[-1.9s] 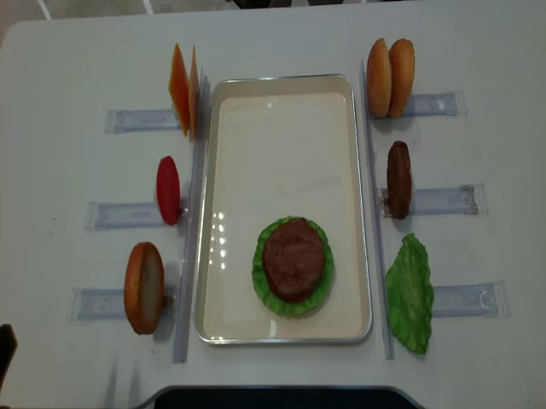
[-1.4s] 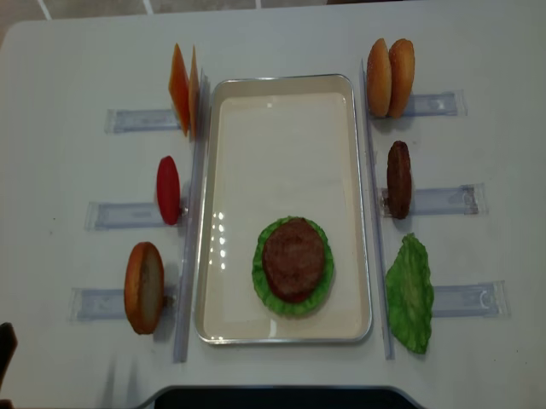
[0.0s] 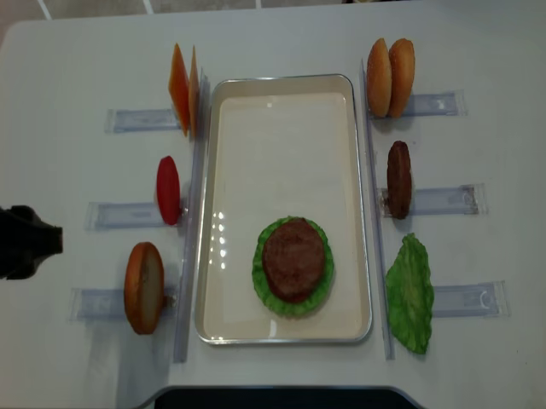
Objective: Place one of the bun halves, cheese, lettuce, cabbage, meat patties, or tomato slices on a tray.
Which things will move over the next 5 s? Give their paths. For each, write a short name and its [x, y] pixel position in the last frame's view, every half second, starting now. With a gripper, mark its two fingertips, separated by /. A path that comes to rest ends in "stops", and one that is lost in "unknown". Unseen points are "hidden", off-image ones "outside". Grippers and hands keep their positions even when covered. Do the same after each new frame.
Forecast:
black robot gripper: [21, 244]/[53, 240] [37, 194]/[67, 189] [65, 137]/[89, 132] [80, 94]/[101, 89] [94, 82]/[116, 77] [109, 70]/[131, 65] [126, 62]/[149, 57] [154, 65]/[178, 60] [170, 72]/[195, 68] [175, 82]/[199, 78] [180, 88]/[199, 86]

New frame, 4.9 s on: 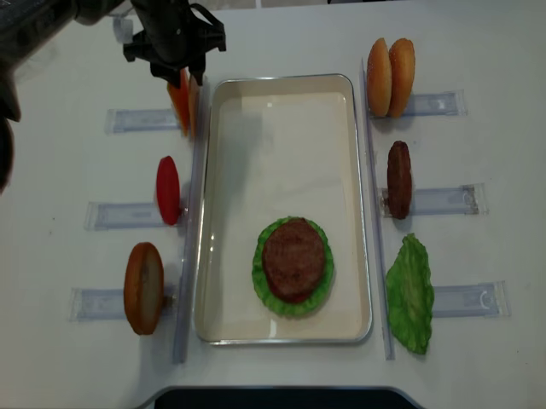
orange cheese slice: [193, 93] [192, 94] [186, 94] [180, 94] [203, 89] [214, 102] [221, 137] [247, 173] [280, 193] [298, 207] [304, 219]
black robot gripper: [178, 88]/[201, 85] [187, 89]/[193, 88] [181, 89]/[186, 88] [172, 86]/[178, 85] [196, 79]/[202, 78] [206, 95]/[213, 93] [211, 132]/[217, 130] [237, 173]/[244, 170] [270, 196]/[277, 192] [288, 212]/[295, 209] [295, 226]/[301, 222]

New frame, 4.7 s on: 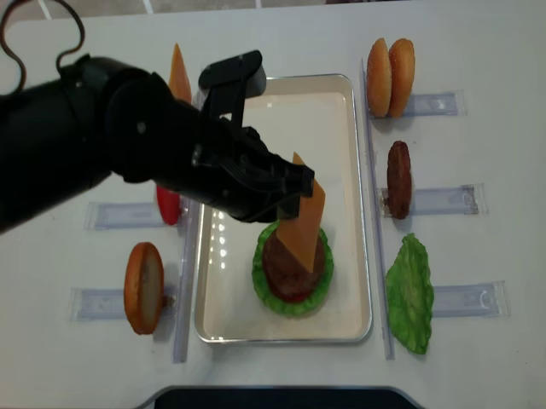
orange cheese slice: [300, 212] [306, 223] [309, 228] [309, 232] [309, 237] [305, 239] [297, 242] [289, 246] [283, 252] [278, 257] [277, 258]
black robot gripper: [291, 218]/[298, 215] [297, 230]/[303, 227] [299, 235]/[305, 232] [300, 238]/[306, 235] [300, 242]/[306, 239] [295, 244]/[301, 242] [285, 246]/[291, 245] [275, 249]/[280, 248] [264, 252]/[270, 252] [256, 253]/[260, 256] [227, 225]/[237, 229]

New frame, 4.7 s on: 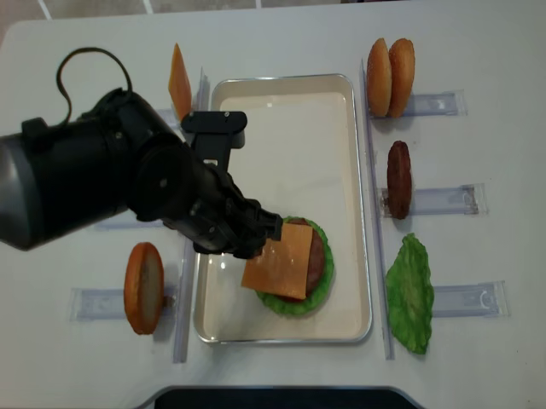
black robot gripper: [253, 253]/[257, 258] [208, 203]/[222, 206] [163, 153]/[187, 155] [112, 135]/[140, 134] [57, 137]/[86, 135] [24, 146]/[54, 141] [4, 173]/[36, 166] [0, 230]/[28, 224] [1, 286]/[29, 281] [4, 317]/[37, 313] [3, 321]/[31, 317]

